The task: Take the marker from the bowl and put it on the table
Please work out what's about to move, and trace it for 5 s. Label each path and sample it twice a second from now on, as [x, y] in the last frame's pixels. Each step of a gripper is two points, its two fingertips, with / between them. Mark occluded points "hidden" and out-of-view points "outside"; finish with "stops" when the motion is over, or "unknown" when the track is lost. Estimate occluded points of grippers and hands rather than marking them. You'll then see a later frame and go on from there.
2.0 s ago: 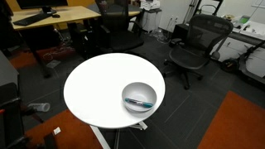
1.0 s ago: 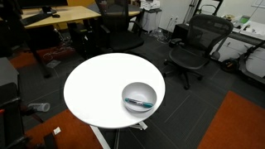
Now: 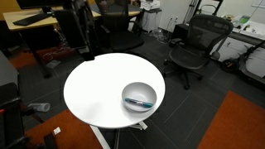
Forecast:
teal and black marker: [139, 103] [139, 103] [139, 103] [139, 103] [139, 103] [139, 103] [139, 103] [139, 103] [139, 103] [139, 103] [141, 98]
gripper: [92, 59]/[95, 42] [111, 70]/[113, 52] [124, 76]/[126, 60] [133, 85]/[135, 69] [135, 93]/[137, 78] [136, 100]/[138, 84] [137, 104]/[139, 89] [138, 107]/[140, 93] [139, 109]/[140, 95] [139, 106]/[140, 101] [141, 102]/[141, 99]

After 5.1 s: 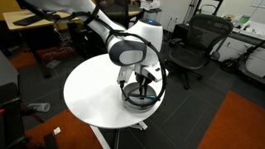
teal and black marker: [142, 96] [143, 82] [132, 74] [113, 71] [102, 69] [99, 70] [101, 80] [105, 91] [108, 100] [107, 109] [108, 104]
gripper: [142, 99]/[142, 96] [145, 85]/[144, 83] [134, 76]/[134, 74] [114, 74]/[114, 71] [104, 71]/[103, 69] [99, 70]/[99, 69] [104, 82]/[104, 80] [106, 95]/[107, 92] [109, 102]/[110, 98] [111, 101]/[113, 89] [110, 89]/[111, 77]

